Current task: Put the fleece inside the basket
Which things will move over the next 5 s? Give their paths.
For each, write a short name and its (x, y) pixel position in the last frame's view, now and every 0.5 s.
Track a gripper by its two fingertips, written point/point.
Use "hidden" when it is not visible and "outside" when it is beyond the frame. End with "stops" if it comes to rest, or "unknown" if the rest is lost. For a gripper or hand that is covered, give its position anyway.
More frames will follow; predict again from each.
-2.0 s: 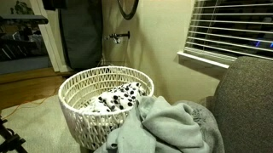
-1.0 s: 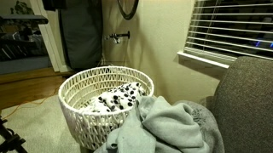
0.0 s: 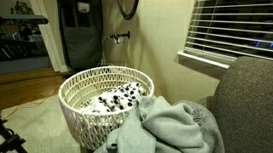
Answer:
black two-finger robot gripper: (71, 27)/(84, 27) (90, 42)/(107, 45) (107, 59)/(127, 64) (120, 77)/(141, 87) (134, 83)/(157, 93) (140, 90)/(164, 101) (143, 98)/(169, 110) (145, 105)/(172, 119) (146, 109)/(169, 124) (147, 114)/(165, 127) (155, 114)/(162, 122)

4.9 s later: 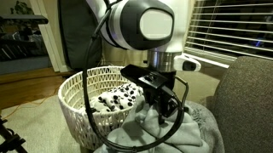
grey-green fleece blanket: (157, 128) (156, 127) (156, 120) (149, 113) (144, 111) (143, 112) (142, 112) (137, 111) (133, 110) (131, 110) (133, 114)
black two-finger robot gripper: (154, 115)/(162, 124) (161, 106)/(164, 110) (163, 75)/(166, 77) (142, 51)/(146, 53) (123, 43)/(127, 45) (113, 39)/(117, 41) (109, 40)/(113, 42) (103, 39)/(107, 41) (95, 37)/(99, 40) (89, 37)/(97, 41) (92, 39)/(106, 46)

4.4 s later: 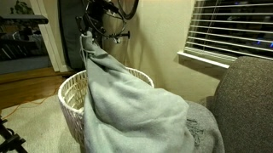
grey-green fleece blanket: (131, 109) (133, 113) (135, 117) (136, 119) stops
black two-finger robot gripper: (88, 36)/(95, 40) (91, 39)/(104, 45) (94, 41)/(113, 51) (96, 46)/(118, 57) (98, 56)/(118, 66) (105, 71)/(122, 79) (115, 82)/(130, 90) (123, 85)/(138, 93) (127, 84)/(142, 93) (130, 90)/(145, 101) (133, 95)/(148, 107)

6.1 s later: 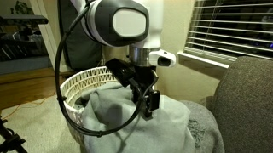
grey-green fleece blanket: (136, 119) (136, 119) (136, 119) (135, 119) (134, 116) (132, 111) (128, 108) (126, 107) (124, 106) (128, 114) (128, 114)
black two-finger robot gripper: (136, 105)/(148, 117) (141, 108)/(146, 115) (140, 100)/(143, 105) (138, 92)/(141, 95) (129, 77)/(131, 79) (115, 62)/(117, 64) (102, 55)/(104, 56) (98, 51)/(100, 52) (96, 50)/(99, 51) (91, 45)/(106, 49) (94, 44)/(112, 52)

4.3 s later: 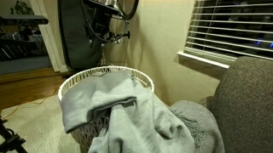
black two-finger robot gripper: (91, 47)/(103, 48) (92, 43)/(111, 51) (97, 47)/(115, 55) (99, 53)/(114, 60) (96, 65)/(105, 72) (92, 76)/(95, 85) (92, 83)/(93, 94) (100, 84)/(103, 96) (105, 86)/(110, 98) (104, 96)/(109, 109) (105, 101)/(109, 111)

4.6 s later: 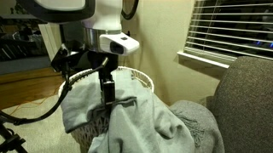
black two-finger robot gripper: (104, 98)/(109, 111) (105, 102)/(109, 111) (107, 105)/(109, 111) (108, 101)/(110, 105) (110, 92)/(112, 96) (112, 83)/(114, 86) (108, 73)/(111, 75) (104, 67)/(106, 69) (100, 64)/(103, 66) (98, 65)/(104, 68) (96, 69)/(107, 73)

